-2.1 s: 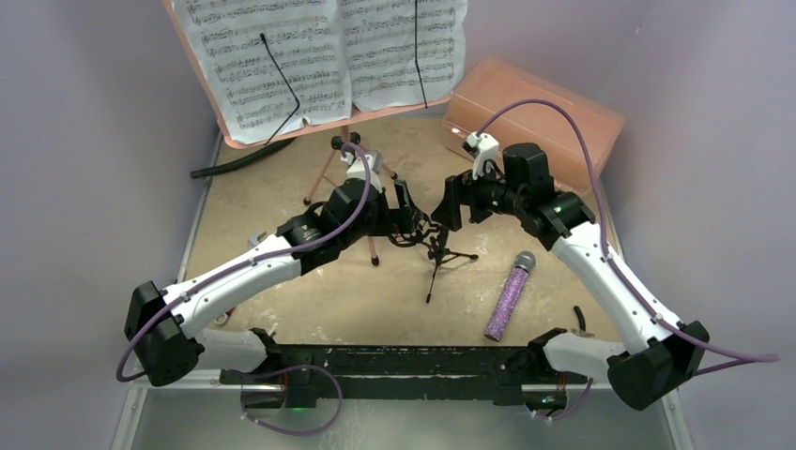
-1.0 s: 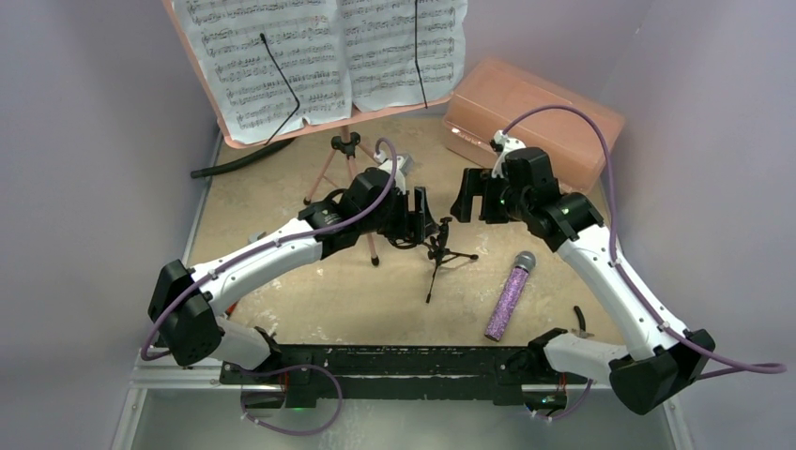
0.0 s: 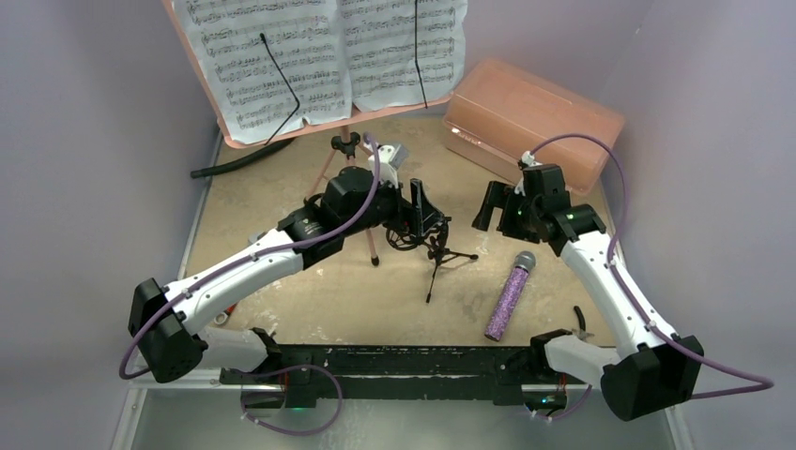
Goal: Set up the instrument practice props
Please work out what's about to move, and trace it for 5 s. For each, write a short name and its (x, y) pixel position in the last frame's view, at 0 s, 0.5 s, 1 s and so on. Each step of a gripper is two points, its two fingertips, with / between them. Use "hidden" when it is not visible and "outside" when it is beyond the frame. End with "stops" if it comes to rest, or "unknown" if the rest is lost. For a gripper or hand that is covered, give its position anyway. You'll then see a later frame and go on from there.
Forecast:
purple glitter microphone: (510, 296) (510, 296) (510, 296) (509, 290) (509, 280) (497, 250) (496, 215) (509, 192) (504, 179) (493, 174) (489, 170)
left gripper: (427, 232)/(444, 218) (423, 226)/(442, 206) (419, 222)/(436, 199) (417, 219)/(434, 194) (417, 216)/(434, 190) (422, 225)/(441, 201) (426, 223)/(449, 199) (431, 226)/(458, 202) (458, 224)/(439, 183) (473, 213)/(461, 170) (492, 201)/(480, 166)
right gripper: (474, 225)/(500, 231) (493, 243)/(518, 253) (504, 256)/(528, 266) (506, 255)/(530, 265) (505, 246)/(529, 258) (501, 217)/(521, 229) (501, 199)/(519, 212) (506, 186)/(526, 186) (497, 178)/(520, 168) (491, 175)/(516, 159) (488, 173)/(514, 155)

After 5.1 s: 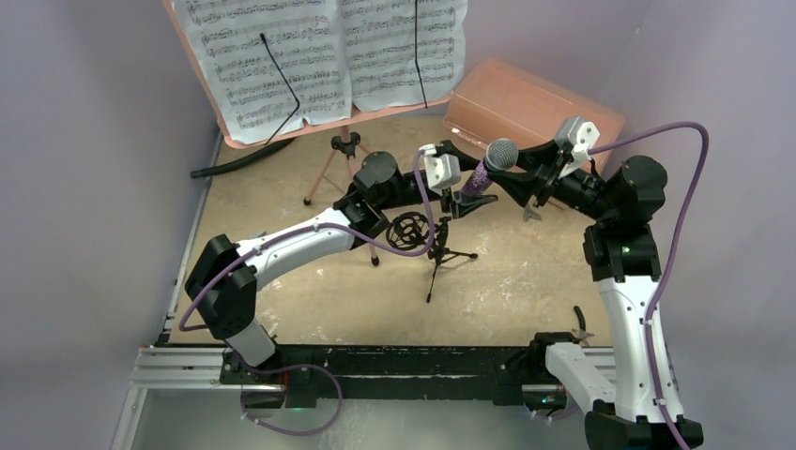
purple glitter microphone: (489, 169) (485, 169) (475, 175) (446, 181) (402, 177) (361, 197) (363, 199) (367, 195) (370, 193) stops
left gripper: (497, 198)/(485, 165) (497, 186)/(486, 160) (490, 186)/(478, 163) (464, 183)/(447, 167) (418, 171)/(392, 165) (373, 187)/(352, 186) (374, 188)/(353, 188) (377, 185)/(356, 185) (380, 182)/(359, 183) (383, 180)/(361, 182) (384, 177)/(362, 180)
right gripper: (488, 173)/(514, 154) (485, 172)/(511, 152) (481, 173)/(505, 147) (477, 177)/(500, 143) (472, 185)/(496, 149) (467, 198)/(489, 166) stops

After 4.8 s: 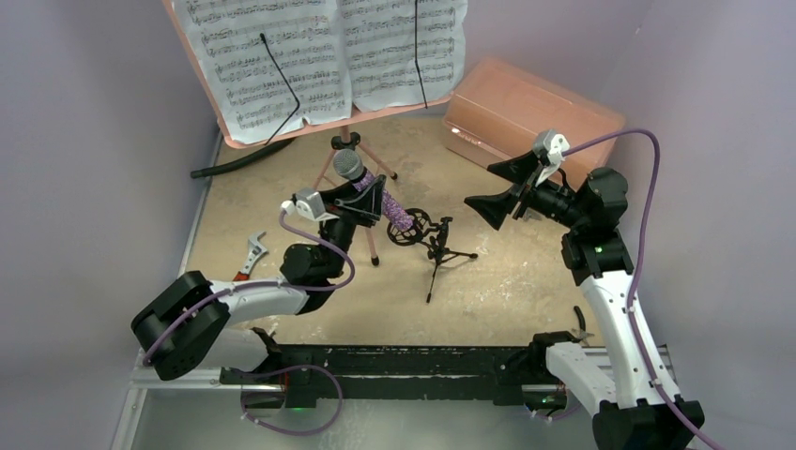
purple glitter microphone: (372, 189) (373, 187) (371, 185) (360, 180) (364, 181) (371, 185) (376, 188) (380, 191) (384, 195) (391, 202) (399, 211)
left gripper: (384, 178)/(362, 180) (384, 176)/(363, 179) (382, 174)/(361, 177) (374, 169)/(350, 173) (376, 170)/(354, 174) (384, 175)/(361, 177) (391, 177)/(367, 180) (397, 179)/(372, 183) (401, 185)/(376, 187) (406, 195)/(383, 194) (411, 206)/(389, 201)

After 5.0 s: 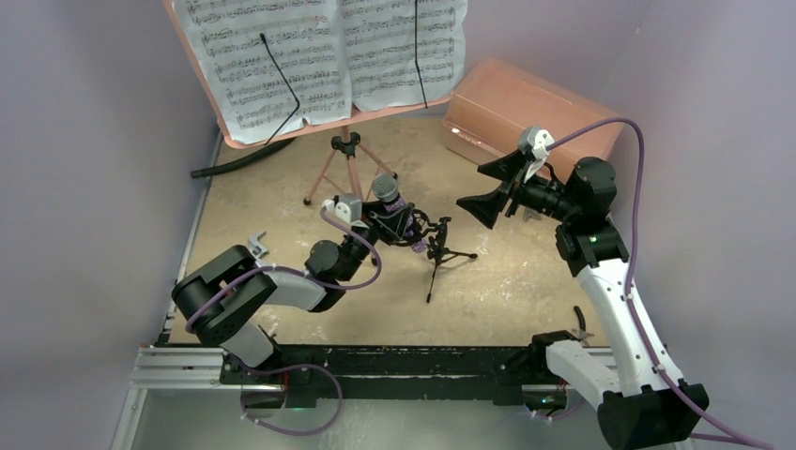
left gripper: (412, 206)/(389, 201) (409, 201)/(378, 189) (398, 188)/(375, 176) (404, 190)/(382, 177) (410, 193)/(381, 176) (402, 190)/(367, 173) (381, 179)/(340, 167) (351, 179)/(316, 172) (317, 183)/(291, 183) (301, 185)/(272, 182) (290, 190)/(261, 186)
right gripper: (456, 201)/(478, 169) (455, 200)/(476, 168) (454, 200)/(474, 168) (453, 200)/(474, 168) (453, 201)/(474, 168) (453, 201)/(474, 168) (453, 201)/(474, 168) (453, 203)/(474, 170) (453, 205)/(474, 174) (455, 212)/(479, 185) (471, 210)/(493, 197)

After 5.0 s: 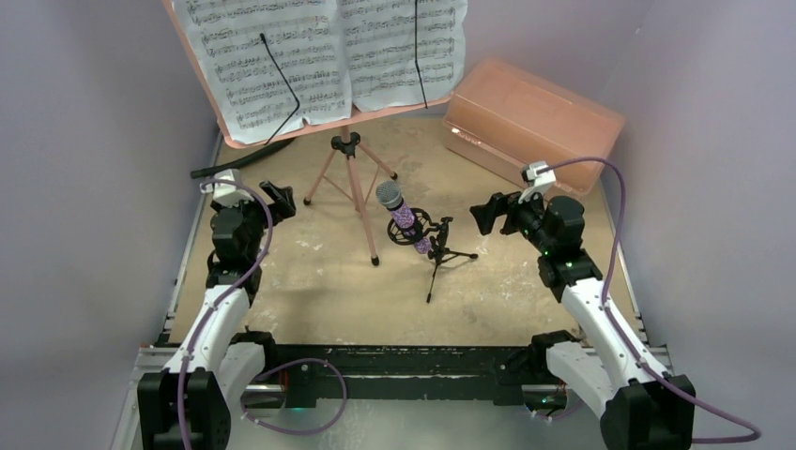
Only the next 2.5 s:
left gripper: (291, 189)/(264, 184) (280, 200)/(225, 211) (281, 216)/(222, 227) (291, 213)/(235, 218) (295, 208)/(239, 211) (298, 207)/(242, 208)
right gripper: (470, 209)/(493, 196) (491, 227)/(503, 205) (495, 233)/(507, 209) (494, 228)/(511, 209) stops

